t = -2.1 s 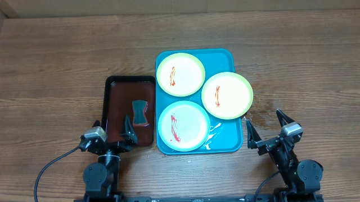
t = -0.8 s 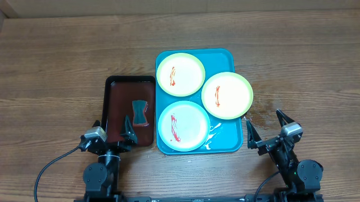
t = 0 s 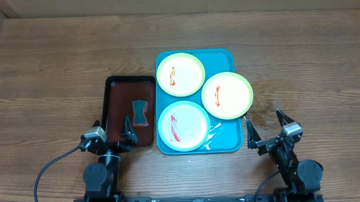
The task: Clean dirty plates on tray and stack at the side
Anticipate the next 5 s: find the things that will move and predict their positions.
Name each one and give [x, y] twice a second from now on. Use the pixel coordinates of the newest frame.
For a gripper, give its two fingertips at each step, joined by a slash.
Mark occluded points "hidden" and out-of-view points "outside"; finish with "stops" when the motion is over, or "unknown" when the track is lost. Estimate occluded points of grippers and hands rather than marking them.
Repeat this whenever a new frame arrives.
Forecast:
robot's left gripper: [98, 122]/[124, 116] [98, 122]/[124, 116] [97, 121]/[124, 115] [104, 118]/[130, 116] [107, 106]/[135, 99] [114, 111]/[137, 104] [110, 111]/[139, 103] [110, 108]/[137, 100] [125, 116]/[140, 111] [138, 119]/[140, 118] [131, 119]/[142, 117]
robot's right gripper: [248, 121]/[276, 111] [248, 121]/[276, 111] [248, 121]/[276, 111] [245, 123]/[272, 113] [252, 104]/[281, 98] [228, 102]/[248, 101] [205, 133]/[216, 131] [212, 124]/[212, 124] stops

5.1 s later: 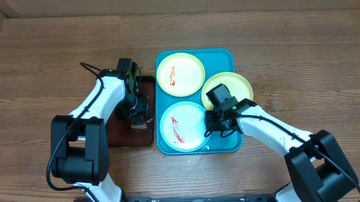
light blue plate: [186, 127] [186, 126] [187, 123] [188, 121] [188, 120] [188, 120] [189, 120] [189, 121] [190, 122] [192, 121] [193, 120]
yellow-green plate: [227, 95] [228, 95] [229, 94] [231, 93] [231, 93] [232, 93] [232, 92] [232, 92] stops
green and pink sponge: [139, 117] [138, 114] [135, 108] [159, 105] [168, 108] [172, 112] [179, 110] [185, 114] [182, 117] [180, 117] [191, 121]
robot's left gripper: [130, 117]/[143, 114] [138, 117]/[138, 117] [135, 105]/[135, 105] [160, 100]/[160, 100] [184, 111]/[184, 111] [171, 113]/[171, 113] [175, 108]/[175, 108] [188, 109]/[188, 109] [173, 115]/[173, 115] [183, 112]/[183, 112] [187, 121]/[187, 121]

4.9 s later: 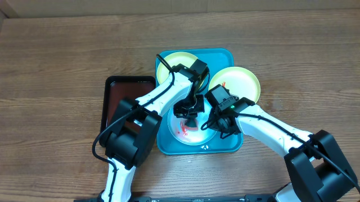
green and pink sponge: [191, 121] [191, 121] [189, 122] [182, 125] [185, 124] [193, 127] [191, 127] [192, 124] [196, 119] [187, 122] [179, 120]
robot's left gripper: [191, 118]/[191, 118] [179, 127]/[179, 127] [196, 120]/[196, 120] [181, 123]/[181, 123] [185, 109]/[185, 109] [196, 123]/[196, 123] [193, 125]/[194, 125] [177, 115]/[177, 115] [200, 115]/[200, 115] [184, 118]/[184, 117] [178, 114]/[178, 114]

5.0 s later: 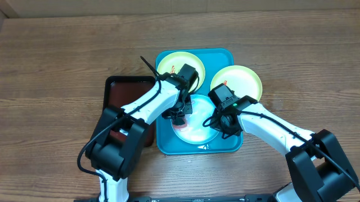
light blue plate: [195, 119] [195, 119] [195, 119] [195, 119] [195, 119] [195, 119] [195, 119] [195, 119] [195, 119] [193, 122] [188, 123]
green and pink sponge: [179, 120] [190, 123] [193, 122] [184, 117] [185, 115] [191, 121] [185, 124] [175, 116] [152, 113] [131, 120] [128, 122]
robot's left gripper: [178, 114]/[178, 114] [201, 113]/[201, 113] [193, 129]/[194, 128] [174, 117]/[174, 117] [188, 105]/[188, 105] [197, 122]/[198, 122] [180, 127]/[180, 127] [172, 116]/[172, 116] [142, 104]/[142, 104] [126, 119]/[132, 117] [114, 105]/[131, 97]
robot's right gripper: [222, 127]/[222, 127] [222, 127]/[222, 127] [222, 127]/[222, 127] [222, 127]/[222, 127] [222, 127]/[222, 127] [222, 127]/[222, 127] [222, 127]/[222, 127] [222, 127]/[222, 127] [222, 127]/[222, 127] [217, 124]/[217, 124] [220, 118]/[220, 118]

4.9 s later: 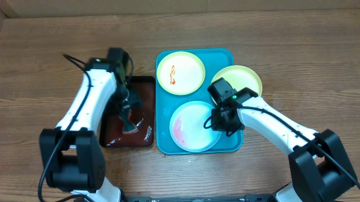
light blue plate: [195, 126] [158, 108] [135, 97] [134, 96] [135, 94] [136, 93] [138, 92] [138, 92] [189, 96] [240, 99] [291, 103]
robot's left gripper: [118, 111]/[134, 105] [80, 90]/[102, 74] [78, 95]/[104, 77] [76, 96]/[103, 78] stops
robot's right gripper: [222, 125]/[222, 125] [191, 91]/[191, 91] [162, 93]/[162, 93] [160, 95]/[160, 94] [162, 94]/[162, 94] [162, 93]/[163, 93] [164, 92]/[164, 92] [165, 92]/[165, 92] [202, 73]/[202, 73] [327, 90]/[327, 90] [306, 123]/[306, 123]

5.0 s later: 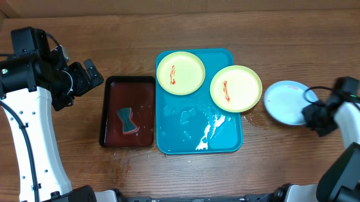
light blue plate: [291, 103] [281, 104] [273, 105] stops
yellow-green plate: [236, 89] [236, 89] [235, 89] [237, 90] [226, 97] [204, 115] stops
green and pink sponge: [128, 121] [128, 121] [128, 121] [128, 121] [128, 121] [128, 121] [128, 121] [128, 120] [128, 114] [129, 110] [134, 115]
robot's left gripper: [75, 97]/[102, 78] [75, 97]/[102, 78] [75, 97]/[102, 78] [75, 97]/[102, 78] [75, 97]/[102, 78] [78, 98]/[103, 78] [110, 103]/[129, 96] [121, 123]/[131, 119] [127, 125]/[127, 125] [131, 105]/[131, 105] [130, 120]/[142, 119]
robot's right gripper: [306, 123]/[306, 123] [274, 106]/[286, 113] [260, 81]/[273, 85] [261, 98]/[261, 98] [252, 104]/[253, 104] [226, 118]/[231, 120] [231, 109]/[237, 110] [232, 113]/[238, 114] [241, 110]/[247, 111] [239, 113]/[245, 115] [238, 114]/[244, 115]

